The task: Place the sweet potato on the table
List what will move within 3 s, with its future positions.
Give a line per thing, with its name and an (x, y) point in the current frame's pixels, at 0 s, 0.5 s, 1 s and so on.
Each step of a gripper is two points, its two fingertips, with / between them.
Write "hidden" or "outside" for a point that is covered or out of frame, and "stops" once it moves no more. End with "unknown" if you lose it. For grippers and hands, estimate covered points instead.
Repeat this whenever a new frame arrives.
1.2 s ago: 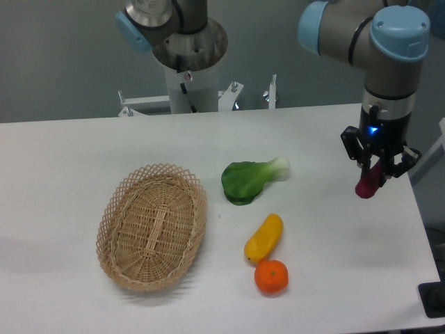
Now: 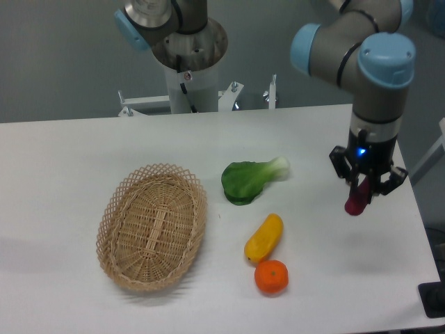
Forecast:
purple sweet potato: (358, 197) (349, 232) (337, 240) (328, 238) (333, 241) (346, 246) (341, 244)
gripper: (364, 198)/(358, 195) (353, 233)/(347, 231) (340, 240)/(334, 237) (333, 238)/(327, 236) (335, 239)/(325, 236) (357, 241)/(318, 232) (390, 245)/(345, 237)

